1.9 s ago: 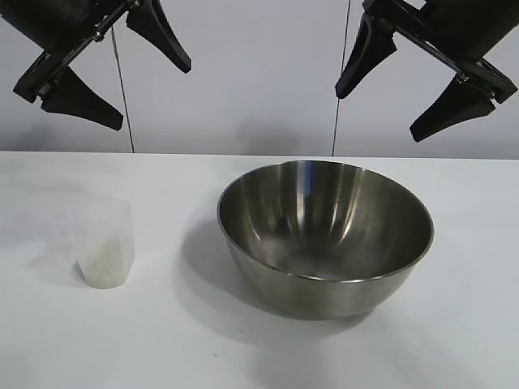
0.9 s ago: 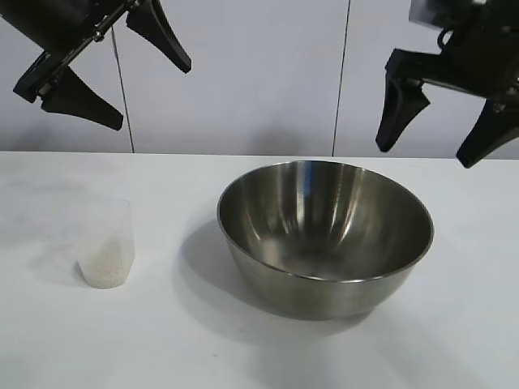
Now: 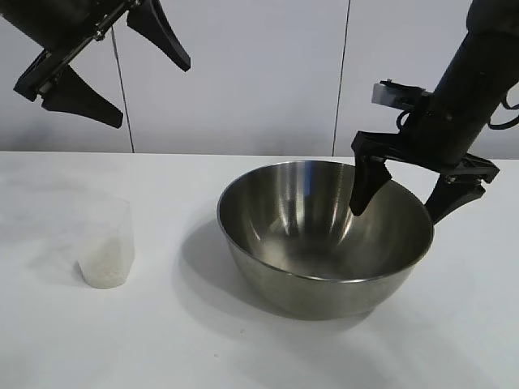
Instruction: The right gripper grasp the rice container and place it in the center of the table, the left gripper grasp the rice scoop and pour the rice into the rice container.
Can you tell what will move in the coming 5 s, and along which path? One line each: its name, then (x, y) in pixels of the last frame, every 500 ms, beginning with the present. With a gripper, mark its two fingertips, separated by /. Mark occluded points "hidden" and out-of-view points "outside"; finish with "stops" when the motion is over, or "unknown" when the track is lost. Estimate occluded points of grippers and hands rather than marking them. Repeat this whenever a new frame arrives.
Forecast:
stainless steel bowl: (325, 237) (325, 237) (316, 238) (302, 230) (286, 219) (252, 240) (247, 251) (246, 258) stops
robot's left gripper: (136, 117)/(177, 85) (136, 117)/(177, 85) (136, 117)/(177, 85) (136, 117)/(177, 85) (136, 116)/(177, 85) (136, 117)/(177, 86) (136, 119)/(177, 89) (136, 121)/(177, 90) (136, 122)/(177, 91) (136, 121)/(177, 93) (111, 9)/(153, 5)
robot's right gripper: (371, 222)/(417, 231) (362, 244)/(398, 251) (380, 250)/(384, 251) (370, 247)/(371, 248) (352, 227)/(353, 227) (330, 242)/(331, 242) (330, 257)/(331, 257) (327, 263)/(329, 263) (307, 244)/(352, 251) (326, 151)/(371, 171) (326, 146)/(370, 167)

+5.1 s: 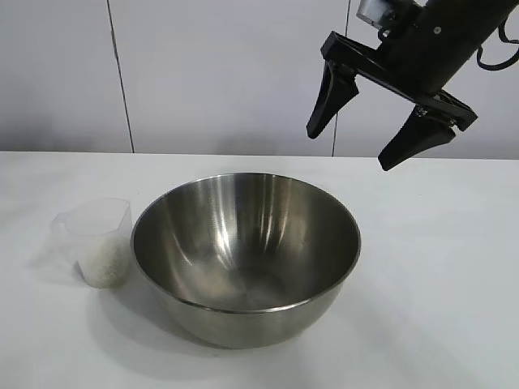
robot's left gripper: outside outside outside outside/(13, 115) outside/(26, 229) (20, 256)/(58, 278) (39, 247)/(76, 267) (43, 251)/(79, 269) (44, 248)/(81, 262) (52, 228)/(89, 242) (62, 221)/(82, 227)
robot's right gripper: (326, 146)/(370, 167) (327, 147)/(372, 167) (330, 150)/(376, 169) (332, 151)/(377, 169) stops

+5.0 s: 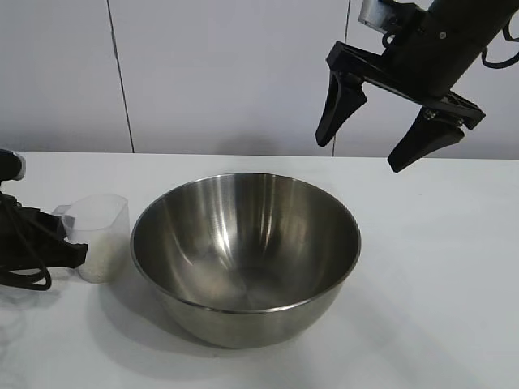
clear plastic scoop cup: (96, 237) (86, 235) (86, 198) (91, 160) (127, 120) (181, 124) (215, 156) (233, 175) (230, 178) (226, 175) (224, 172)
white rice: (100, 258) (92, 256) (89, 221) (91, 186) (120, 147) (170, 146) (203, 170) (226, 183) (229, 190) (232, 220) (233, 262)
robot's left gripper: (60, 221)/(83, 228) (73, 227)/(74, 227) (80, 192)/(81, 193) (78, 139)/(79, 139) (114, 96)/(114, 96) (188, 92)/(188, 92) (230, 120)/(230, 120) (267, 136)/(267, 136) (274, 142)/(273, 142) (275, 145)/(275, 145) (278, 149)/(278, 149)

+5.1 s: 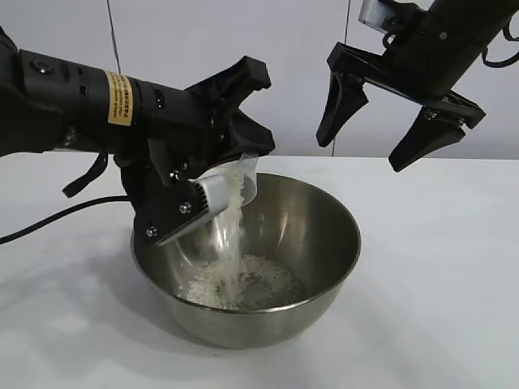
clear plastic scoop cup: (224, 171) (228, 167) (233, 163) (246, 132) (188, 55) (137, 27) (51, 96) (66, 196) (87, 224) (84, 233) (87, 233)
white rice: (233, 269) (237, 275) (241, 281) stops
robot's left gripper: (278, 149)/(278, 149) (279, 149)/(279, 149) (279, 148)/(279, 148) (281, 87)/(281, 87) outside outside (18, 53)/(19, 53) (52, 178)/(52, 178) (80, 206)/(80, 206) (76, 214)/(76, 214) (69, 217)/(79, 219)

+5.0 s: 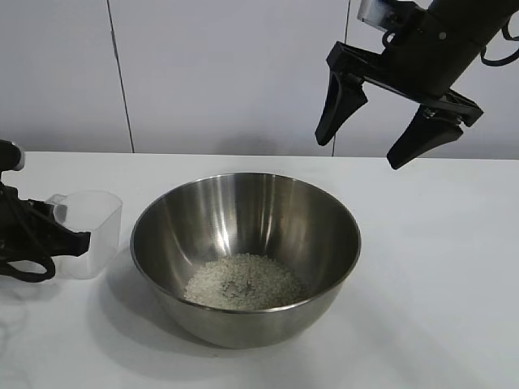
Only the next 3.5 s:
robot's left gripper: (70, 215)/(80, 217) (37, 247)/(72, 257) (0, 258)/(48, 272) (15, 179)/(62, 193) (32, 78)/(81, 78) (110, 93)/(155, 68) (121, 133)/(167, 110) (121, 133)/(167, 110)
robot's right gripper: (335, 152)/(380, 168) (336, 154)/(381, 170) (336, 154)/(381, 170) (336, 153)/(381, 169) (335, 153)/(380, 169) (327, 145)/(371, 164) (320, 138)/(364, 159) (319, 136)/(362, 158)

